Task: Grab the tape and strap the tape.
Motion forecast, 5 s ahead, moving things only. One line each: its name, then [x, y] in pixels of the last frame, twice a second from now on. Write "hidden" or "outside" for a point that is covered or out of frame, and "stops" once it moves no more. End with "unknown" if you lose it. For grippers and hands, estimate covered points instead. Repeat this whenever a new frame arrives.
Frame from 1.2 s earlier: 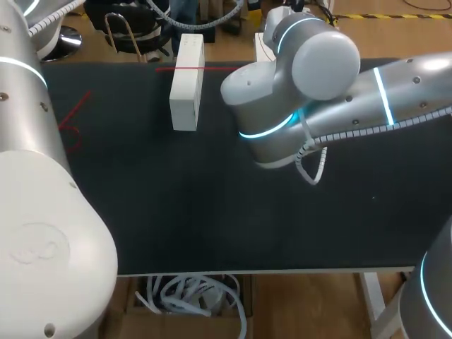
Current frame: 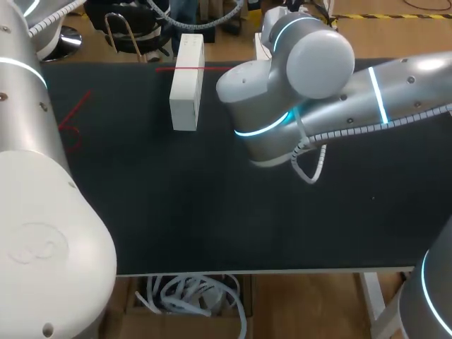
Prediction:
robot's right gripper: [292, 23] [289, 23] [287, 24] [285, 25] [280, 25] [277, 24] [275, 22] [273, 21] [276, 20] [280, 30] [313, 50]

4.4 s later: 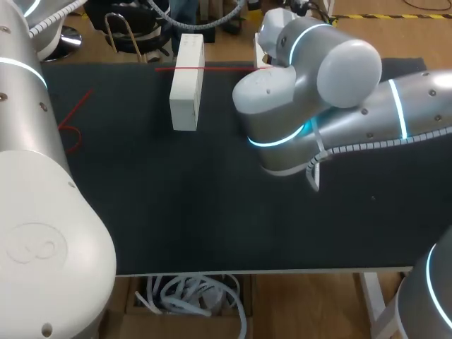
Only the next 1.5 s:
robot's right gripper: [278, 26] [306, 48] [318, 42] [318, 41]

